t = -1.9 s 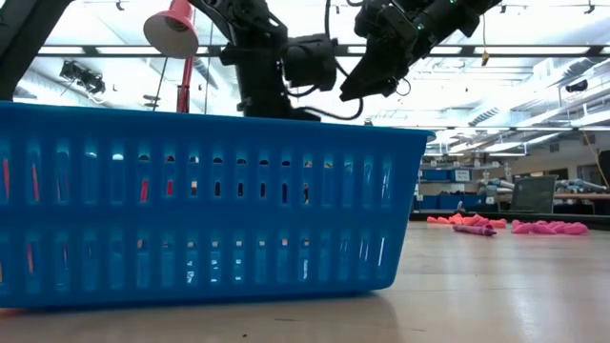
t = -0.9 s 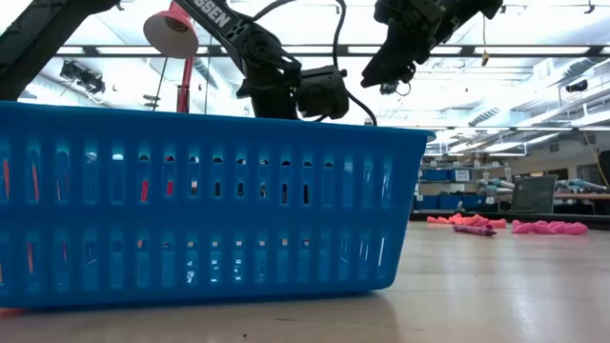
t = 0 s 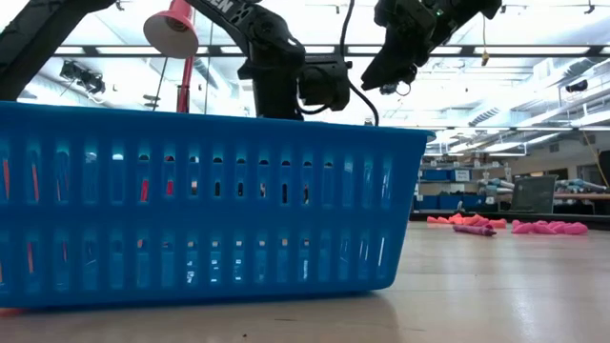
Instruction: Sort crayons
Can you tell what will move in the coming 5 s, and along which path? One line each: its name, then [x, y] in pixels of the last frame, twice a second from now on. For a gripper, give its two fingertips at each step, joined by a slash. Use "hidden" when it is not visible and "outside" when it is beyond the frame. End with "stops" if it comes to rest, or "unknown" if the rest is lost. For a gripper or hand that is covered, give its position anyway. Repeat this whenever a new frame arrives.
dark crayon: hidden hidden [207, 88] [95, 91] hidden hidden hidden hidden hidden hidden hidden
robot's left gripper: [284, 213]/[285, 214] [269, 172]/[270, 172] [228, 96]/[230, 95] [112, 99]/[114, 98] [94, 171]/[97, 170] [79, 215]/[84, 214] [75, 215]/[93, 214] [115, 146]/[132, 136] [220, 146]/[234, 135] [234, 155]/[245, 146] [267, 150]/[273, 145]
robot's right gripper: [362, 81]/[363, 88] [373, 89]/[374, 93] [375, 81]/[379, 83] [369, 72]/[371, 76] [363, 63]/[366, 68] [363, 62]/[366, 67] [362, 61]/[366, 66] [361, 58]/[364, 63] [361, 60]/[365, 65] [362, 62]/[366, 69] [345, 88]/[351, 96]

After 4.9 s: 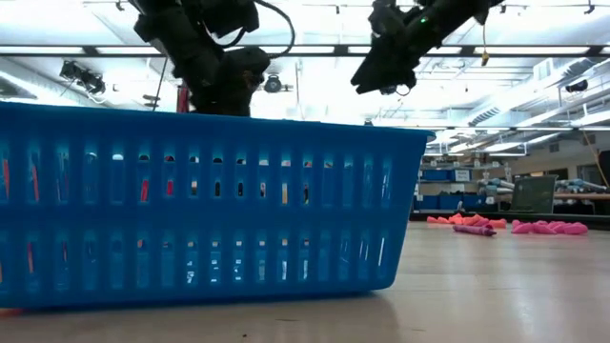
robot's left gripper: [252, 153]/[260, 147] [299, 170]/[304, 166] [314, 198]/[322, 194] [315, 218]/[323, 216] [300, 229]/[305, 231] [297, 232]/[298, 233] [296, 219]/[298, 219] [270, 163]/[271, 162] [166, 114]/[168, 111] [79, 127]/[82, 126] [66, 188]/[76, 187]
robot's right gripper: [350, 85]/[355, 92] [346, 79]/[353, 88] [347, 80]/[353, 88] [346, 78]/[350, 86] [340, 69]/[345, 78] [340, 69]/[345, 77] [341, 70]/[345, 77] [343, 75]/[348, 82] [342, 73]/[347, 80] [340, 69]/[345, 76] [337, 63]/[342, 71]

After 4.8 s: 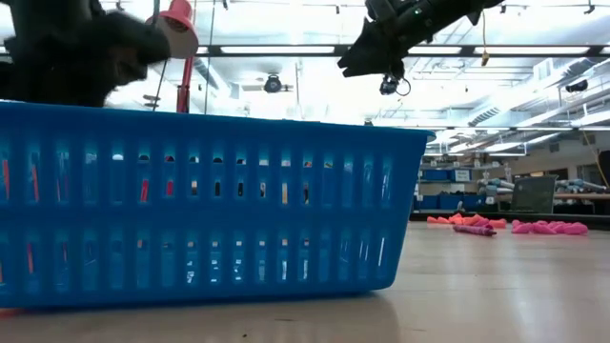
robot's left gripper: [79, 162]/[83, 161] [75, 193]/[97, 190] [161, 139]/[178, 129] [228, 162]/[241, 157] [266, 176]/[276, 170] [266, 197]/[276, 193] [246, 207]/[256, 206] [234, 217]/[243, 216] [231, 218]/[239, 217] [230, 225]/[235, 225] [225, 235]/[228, 236]
robot's right gripper: [339, 66]/[343, 74] [337, 63]/[342, 71] [336, 59]/[340, 68] [334, 51]/[337, 62] [343, 63]/[345, 74] [363, 87]/[364, 97] [363, 85]/[364, 96] [357, 74]/[357, 86] [347, 63]/[348, 75] stops

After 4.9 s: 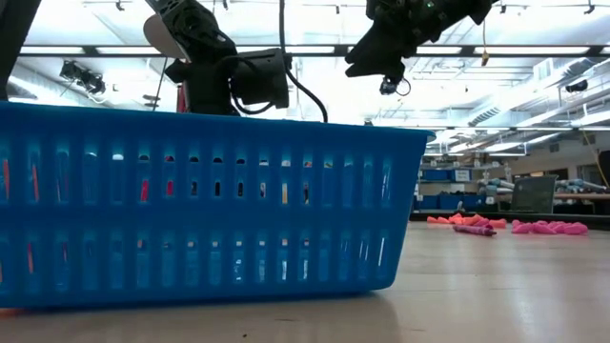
robot's left gripper: [224, 235]/[228, 236] [231, 229]/[235, 230] [248, 223]/[253, 223] [252, 211]/[256, 211] [231, 216]/[238, 216] [233, 224]/[240, 224] [233, 227]/[236, 228] [236, 227]/[237, 227] [242, 203]/[244, 203] [230, 133]/[232, 132] [171, 146]/[174, 146]
robot's right gripper: [346, 61]/[346, 73] [346, 61]/[346, 73] [346, 61]/[346, 73] [346, 61]/[346, 73] [345, 61]/[346, 72] [343, 58]/[344, 70] [343, 58]/[344, 70] [344, 57]/[344, 69] [344, 58]/[344, 70] [345, 58]/[345, 70] [338, 48]/[338, 60]

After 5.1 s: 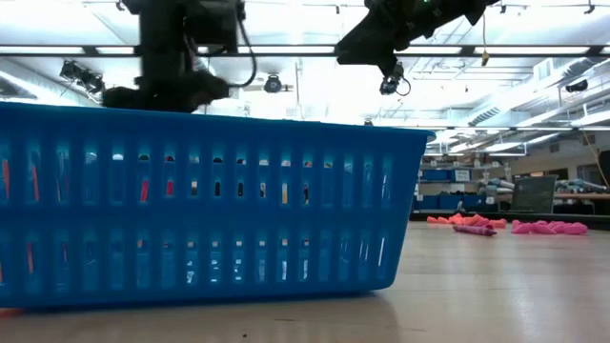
robot's left gripper: [164, 156]/[168, 156] [152, 183]/[160, 183] [226, 167]/[240, 158] [240, 191]/[254, 185] [239, 208]/[250, 208] [241, 208]/[246, 210] [246, 208]/[250, 209] [258, 207]/[262, 204] [249, 216]/[251, 217] stops

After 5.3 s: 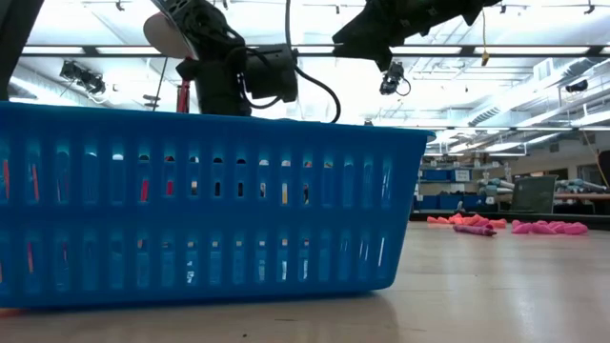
robot's left gripper: [240, 219]/[244, 219] [231, 229]/[234, 230] [229, 230]/[230, 231] [242, 220]/[243, 220] [252, 176]/[253, 176] [188, 144]/[190, 144] [146, 178]/[148, 179] [154, 205]/[163, 206] [206, 165]/[220, 161] [241, 172]/[253, 167] [248, 196]/[256, 193]

